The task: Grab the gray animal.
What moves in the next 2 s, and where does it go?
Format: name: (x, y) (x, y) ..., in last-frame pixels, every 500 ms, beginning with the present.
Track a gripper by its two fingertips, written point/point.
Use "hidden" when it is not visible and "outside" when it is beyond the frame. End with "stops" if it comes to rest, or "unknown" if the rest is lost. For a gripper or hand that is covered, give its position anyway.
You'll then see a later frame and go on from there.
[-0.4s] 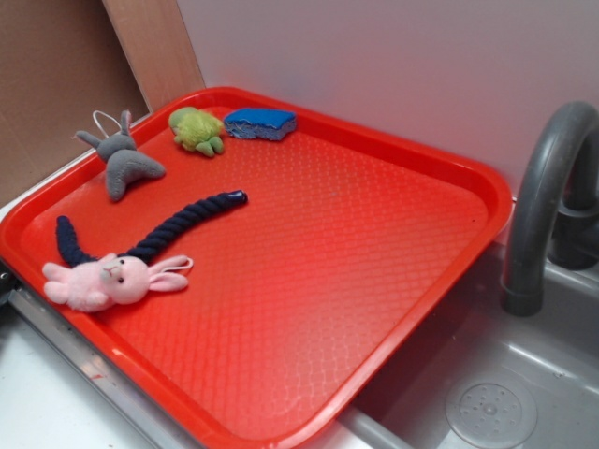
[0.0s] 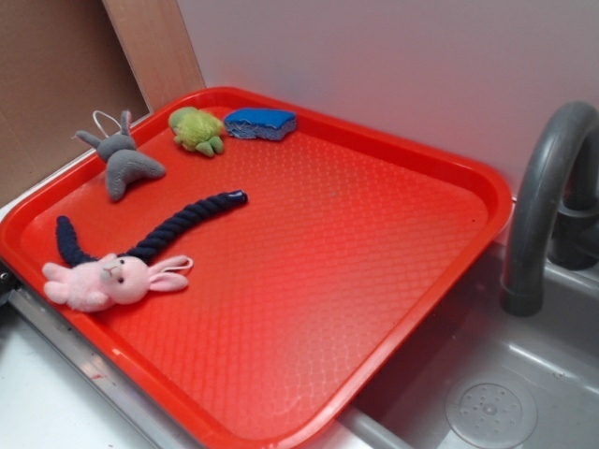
black robot gripper: outside outside (40, 128)/(109, 98) (63, 151)/(130, 122) (102, 188)/(166, 162)

